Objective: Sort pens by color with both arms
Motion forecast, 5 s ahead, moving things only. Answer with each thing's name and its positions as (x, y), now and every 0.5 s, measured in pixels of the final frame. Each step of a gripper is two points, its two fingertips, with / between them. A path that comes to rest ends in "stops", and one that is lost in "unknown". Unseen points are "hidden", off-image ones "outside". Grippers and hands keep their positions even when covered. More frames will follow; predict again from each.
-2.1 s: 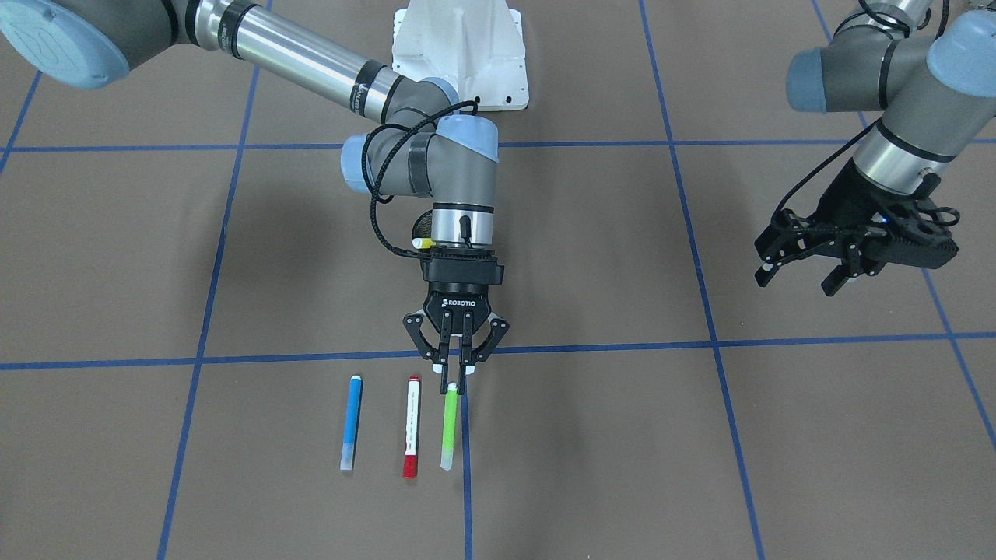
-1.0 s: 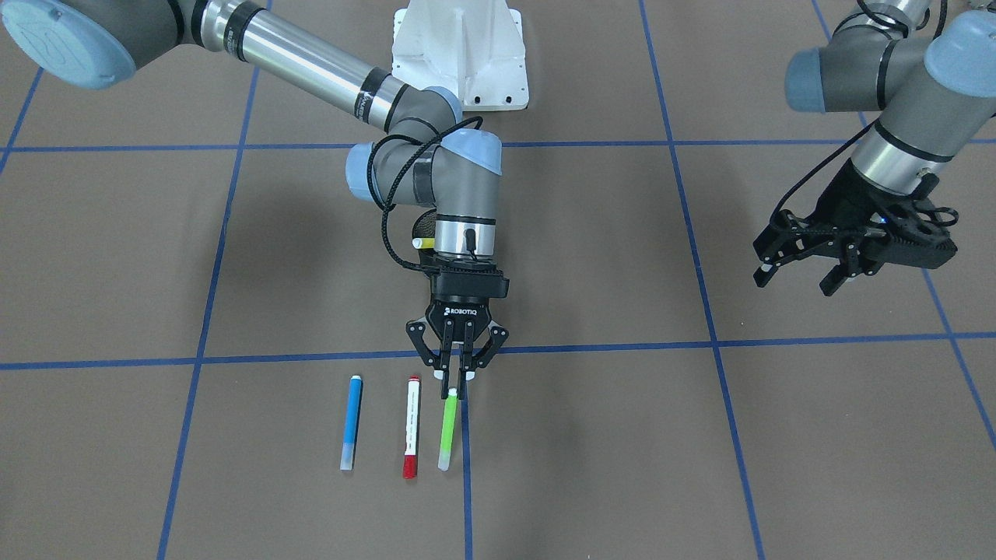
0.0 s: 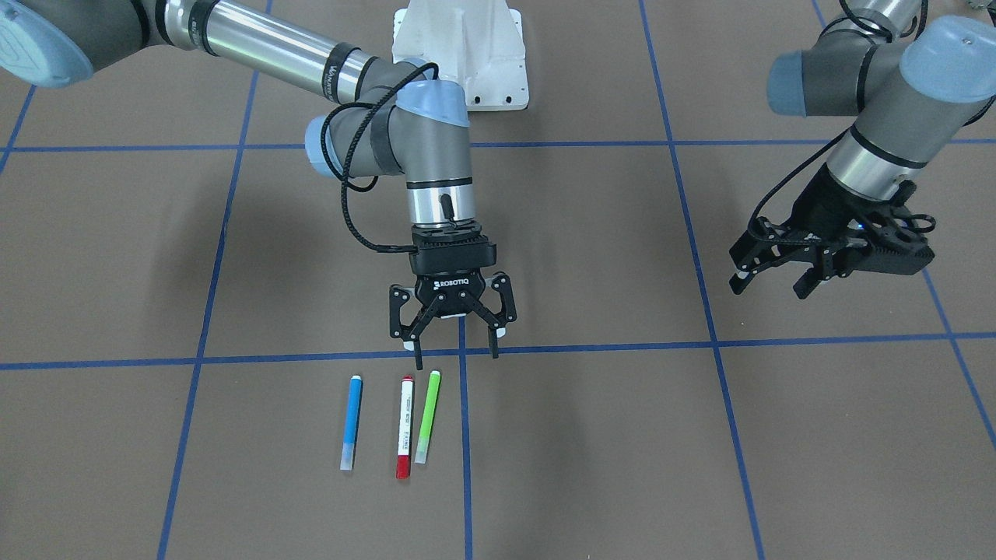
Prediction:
robot's left gripper: (796, 295)/(736, 290) (715, 289)/(653, 293) (610, 249)/(545, 260) (493, 232)/(428, 233) (460, 246)/(402, 237) (445, 241)/(395, 229) (433, 242)/(389, 231) (430, 238)/(389, 228) (435, 238)/(395, 228) (438, 251)/(399, 241) (440, 254)/(406, 244)
robot's right gripper: (489, 359)/(422, 369) (355, 340)/(283, 356) (170, 334)/(101, 342) (74, 335)/(4, 344) (66, 338)/outside stops

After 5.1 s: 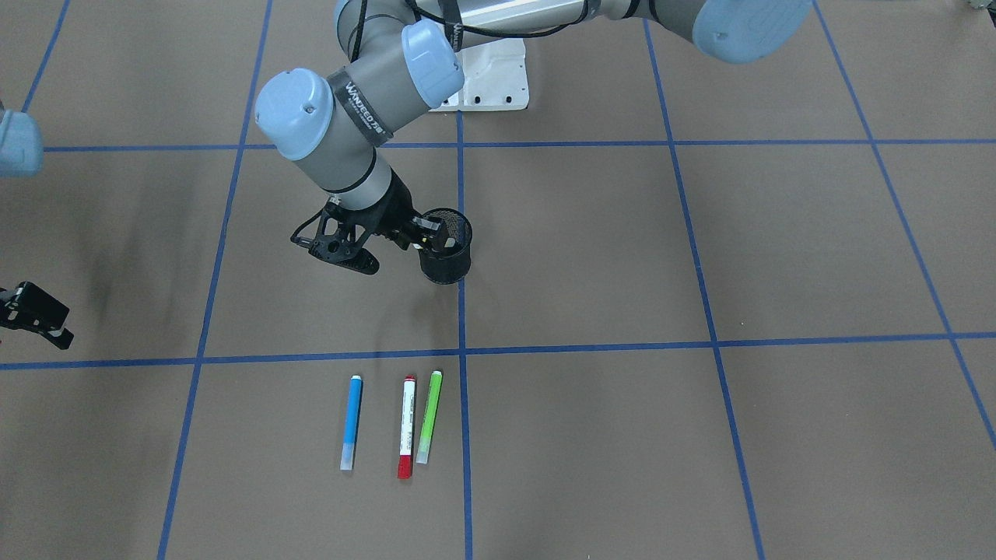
yellow pen: (436, 243) (435, 237) (434, 231) (433, 237) (435, 264) (482, 369) (495, 401) (507, 433) (512, 444) (510, 434) (507, 423)
robot's left gripper: (440, 254)/(407, 245) (434, 251)/(414, 246) (427, 241)/(418, 239) (415, 226)/(404, 223) (431, 262)/(418, 259) (489, 358)/(474, 356) (518, 438)/(504, 436) (520, 434)/(507, 434) (522, 428)/(509, 429) (516, 423)/(503, 423) (527, 414)/(477, 414)

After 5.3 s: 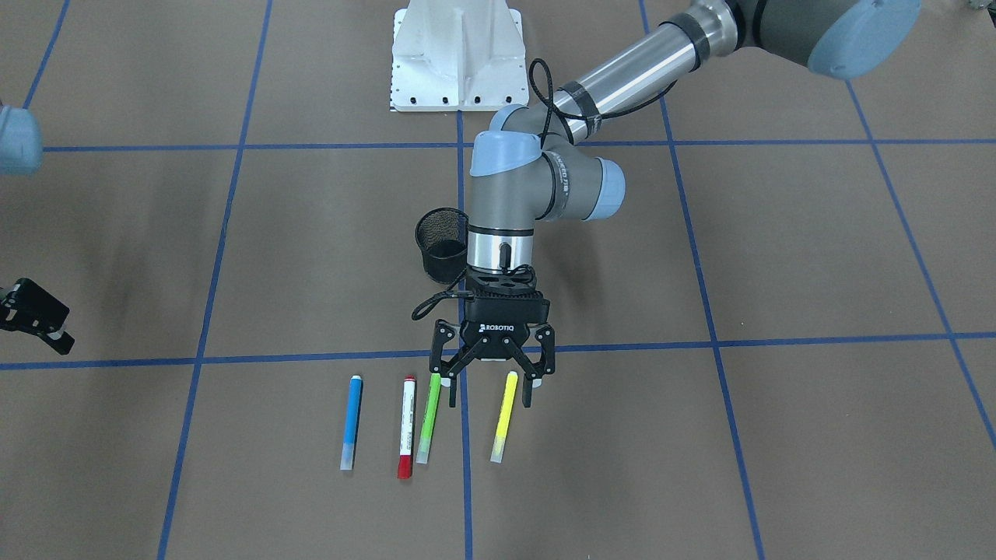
robot's left gripper: (524, 407)/(457, 406) (556, 405)/(487, 402) (723, 382)/(653, 374) (923, 348)/(852, 334) outside/(955, 296) outside/(959, 281) outside/(959, 270) outside/(967, 264) outside/(971, 265) stops
robot's right gripper: (67, 350)/outside (50, 354)/outside (5, 362)/outside outside outside outside outside outside outside outside outside

